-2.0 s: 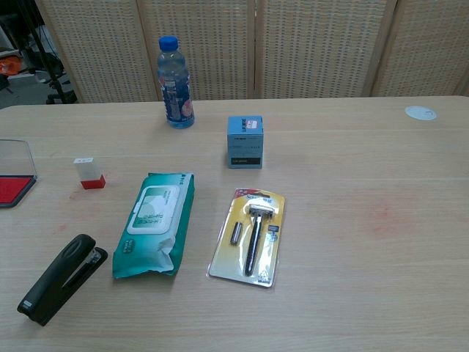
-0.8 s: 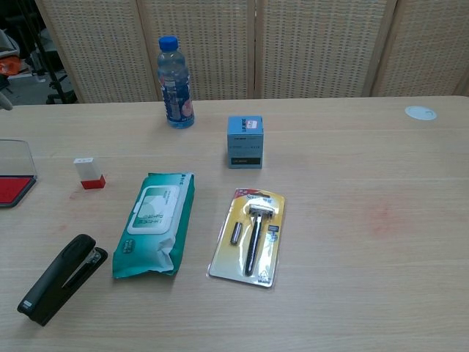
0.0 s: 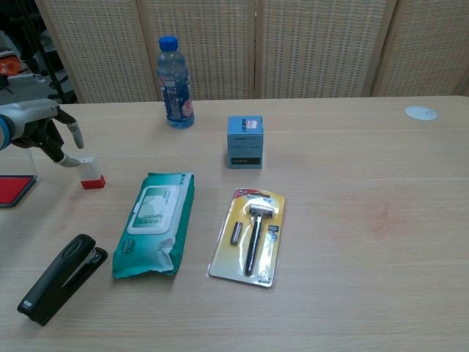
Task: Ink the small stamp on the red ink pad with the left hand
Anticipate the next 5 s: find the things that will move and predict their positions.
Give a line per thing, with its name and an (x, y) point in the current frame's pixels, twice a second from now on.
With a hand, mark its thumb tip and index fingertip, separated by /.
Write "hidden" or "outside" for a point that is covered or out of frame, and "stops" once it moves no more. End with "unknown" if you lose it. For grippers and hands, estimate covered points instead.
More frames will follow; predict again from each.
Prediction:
small white stamp with red base: (89, 173) (89, 173) (89, 173) (89, 173) (88, 170) (36, 150) hidden (0, 168) (0, 177) (0, 186) (0, 188)
left robot hand: (78, 164)/(81, 147) (79, 169)/(84, 153) (84, 172)/(86, 160) (87, 169)/(89, 161) (85, 166)/(86, 159) (31, 142)/(33, 136) outside outside outside outside outside

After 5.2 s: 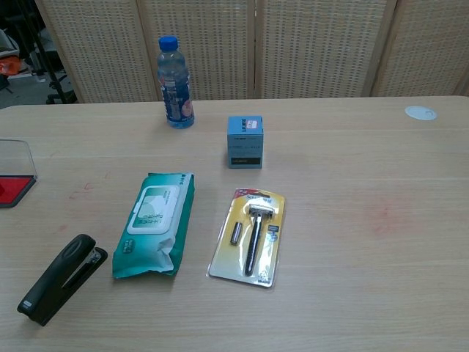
small white stamp with red base: (0, 188) (0, 188) (0, 186) (0, 170) (7, 172) (20, 187) (27, 196) (27, 199) (26, 196) (28, 197) (30, 199)
left robot hand: outside outside outside outside (3, 173)/(8, 164) (13, 182)/(18, 174) (22, 192)/(26, 183) (23, 193)/(28, 184) (21, 190)/(26, 181) (22, 188)/(28, 180) (24, 186)/(31, 180)

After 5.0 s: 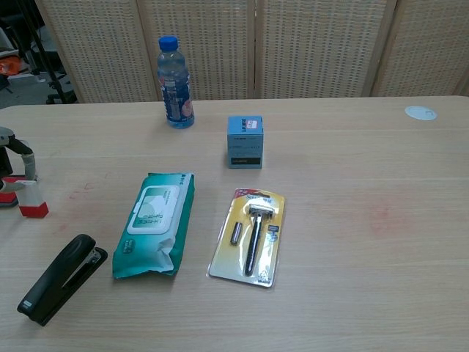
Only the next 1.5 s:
left robot hand: (24, 186)/(31, 180) (23, 186)/(32, 181) (15, 172)/(28, 161) outside

